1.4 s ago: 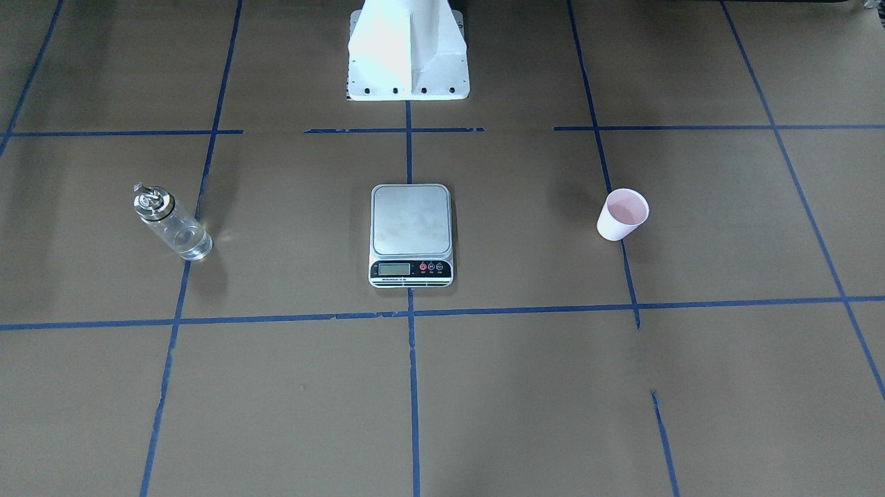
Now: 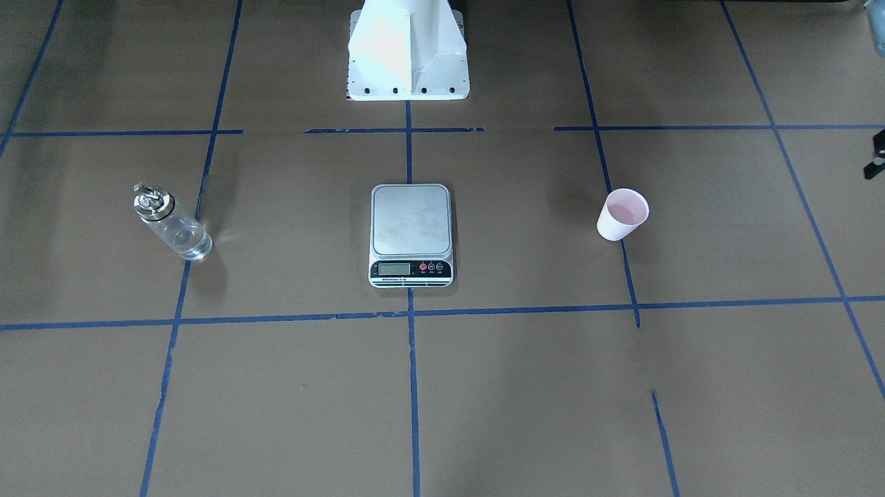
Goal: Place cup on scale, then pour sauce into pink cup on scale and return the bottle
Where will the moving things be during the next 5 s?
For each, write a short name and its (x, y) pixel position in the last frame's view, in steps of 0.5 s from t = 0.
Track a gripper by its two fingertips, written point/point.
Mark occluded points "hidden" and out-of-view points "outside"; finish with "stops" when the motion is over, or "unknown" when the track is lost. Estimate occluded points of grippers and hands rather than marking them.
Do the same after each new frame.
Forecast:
pink cup: (622, 215) (622, 215) (622, 215) (622, 215) (597, 216) (572, 217) (522, 215) (436, 207) (424, 207) (413, 206) (404, 206)
robot's left gripper: (863, 198)/(805, 176) (732, 194)/(683, 178) (678, 201)/(634, 188) (661, 207)/(621, 195) (655, 213)/(624, 204) (626, 216)/(622, 215) (541, 213)/(539, 213) (447, 207)/(446, 207) (430, 208)/(429, 208) (426, 199)/(424, 199) (429, 198)/(422, 198)
robot's right gripper: outside outside outside outside outside outside outside outside outside (4, 222)/outside (6, 222)/outside

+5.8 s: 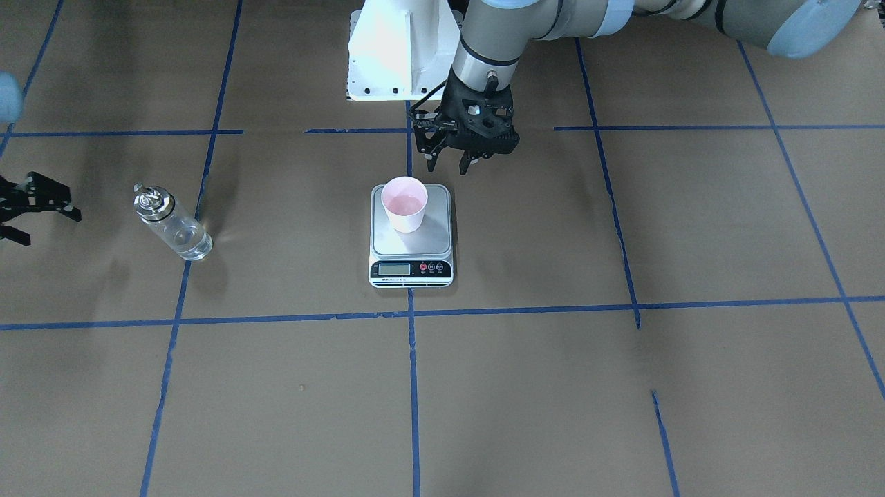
robot's left gripper: (463, 170)/(433, 167) (479, 180)/(448, 178) (489, 189)/(457, 187) (500, 194)/(467, 193) (558, 199)/(516, 195) (571, 201)/(528, 198) (574, 202)/(529, 199) (575, 202)/(527, 198) (579, 199)/(523, 194) stops
robot's right gripper: (82, 217)/(36, 239) (151, 199)/(108, 217) (200, 183)/(157, 194) (199, 192)/(152, 199) (186, 201)/(136, 206) (193, 198)/(143, 203) (202, 202)/(152, 207) (212, 213)/(162, 217) (209, 219)/(159, 222) (203, 225)/(152, 228) (207, 231)/(157, 234)

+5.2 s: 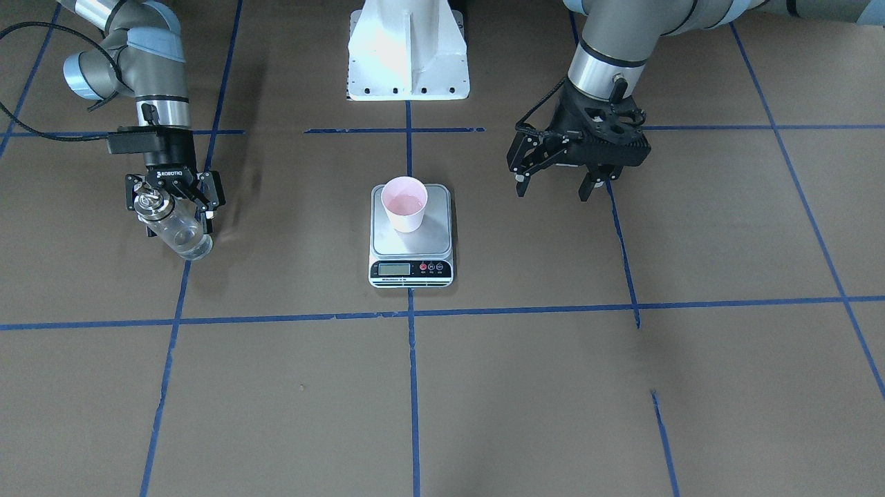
clear glass bottle with metal spout: (176, 226) (175, 226) (175, 226) (178, 223) (181, 219) (195, 212) (227, 200) (261, 190) (296, 184) (304, 188) (307, 194)
robot's left gripper: (580, 197)/(523, 192) (579, 196)/(521, 191) (577, 195)/(520, 189) (575, 192)/(518, 186) (573, 186)/(515, 179) (574, 181)/(515, 173) (575, 181)/(517, 173) (576, 181)/(518, 174) (576, 179)/(518, 171) (578, 180)/(520, 171) (591, 177)/(532, 167)
robot's right gripper: (207, 234)/(156, 237) (204, 239)/(153, 241) (204, 244)/(155, 245) (201, 259)/(165, 259) (200, 250)/(162, 251) (224, 238)/(183, 242) (251, 232)/(210, 236) (299, 212)/(258, 216) (320, 212)/(280, 212) (316, 221)/(280, 218) (321, 225)/(290, 219)

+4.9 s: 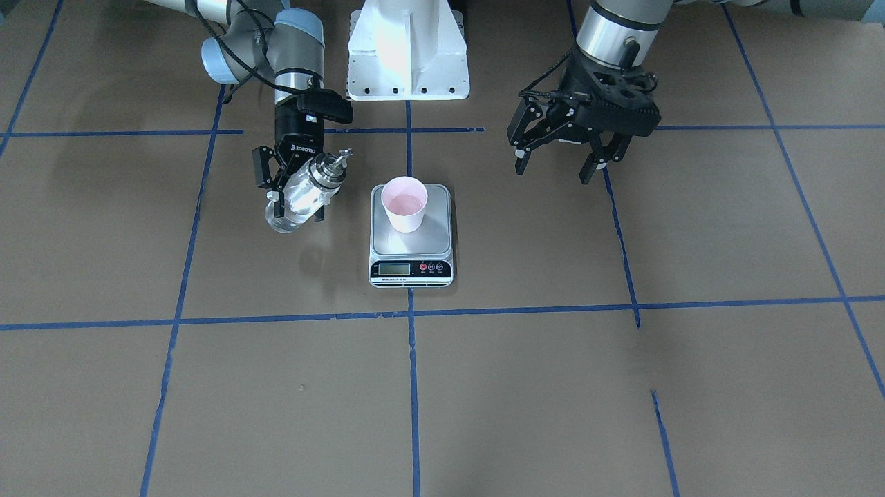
robot's right gripper: (320, 224)/(288, 219) (315, 229)/(288, 220) (304, 231)/(285, 219) (297, 229)/(286, 216) (293, 228)/(288, 214) (290, 227)/(291, 214) (288, 225)/(293, 212) (289, 224)/(295, 210) (289, 221)/(296, 207) (288, 212)/(293, 196) (286, 209)/(291, 193)

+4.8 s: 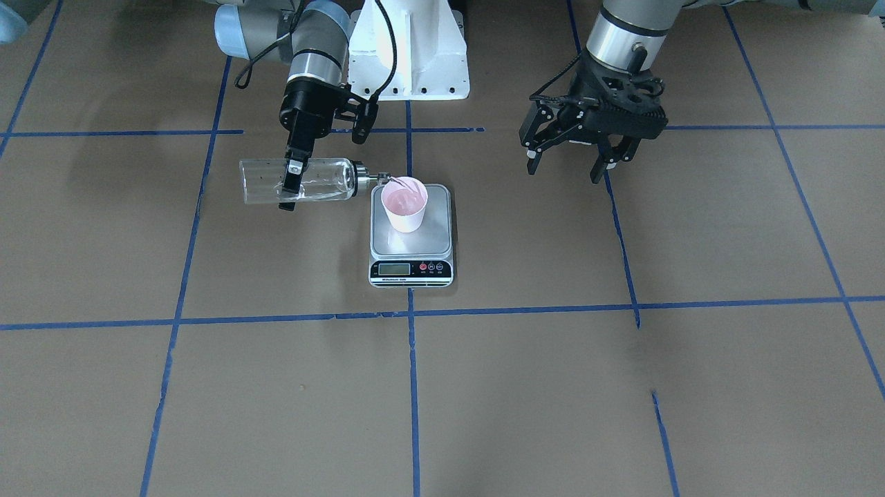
clear glass bottle with metal spout: (303, 179) (297, 176) (289, 173) (283, 173) (287, 176) (278, 180) (249, 185) (220, 190) (202, 205) (192, 217) (184, 225)
robot's right gripper: (287, 209)/(291, 194) (285, 206)/(288, 190) (275, 204)/(274, 187) (275, 205)/(264, 189) (288, 208)/(262, 197) (301, 209)/(263, 203) (283, 208)/(242, 209) (246, 217)/(205, 218) (227, 234)/(191, 233) (215, 248)/(179, 245) (205, 253)/(170, 250)

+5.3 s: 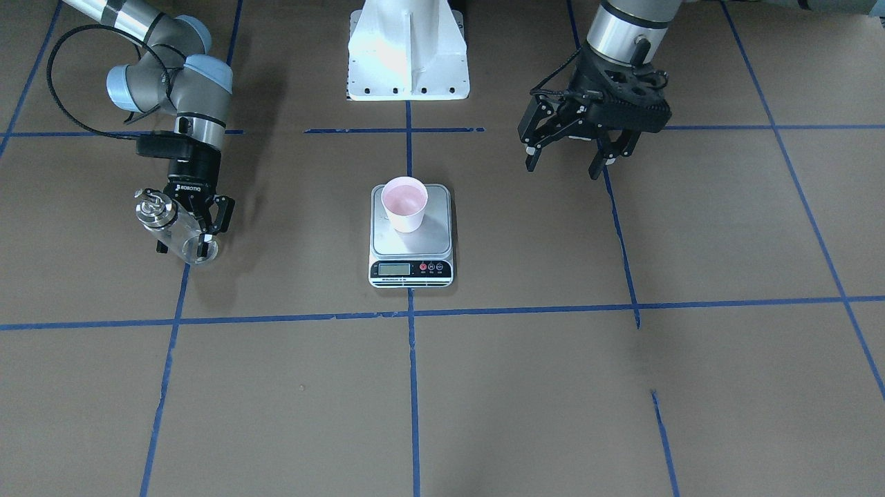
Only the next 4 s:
robot's left gripper: (590, 176)/(532, 167) (590, 175)/(532, 167) (590, 175)/(532, 167) (589, 176)/(532, 168) (589, 176)/(532, 168) (593, 178)/(535, 169) (623, 190)/(563, 179) (698, 208)/(634, 193) (848, 242)/(780, 221)
robot's right gripper: (200, 257)/(165, 254) (199, 260)/(163, 256) (205, 256)/(156, 251) (214, 245)/(164, 241) (220, 225)/(169, 223) (188, 198)/(138, 200) (156, 196)/(105, 201) (102, 220)/(47, 226) outside

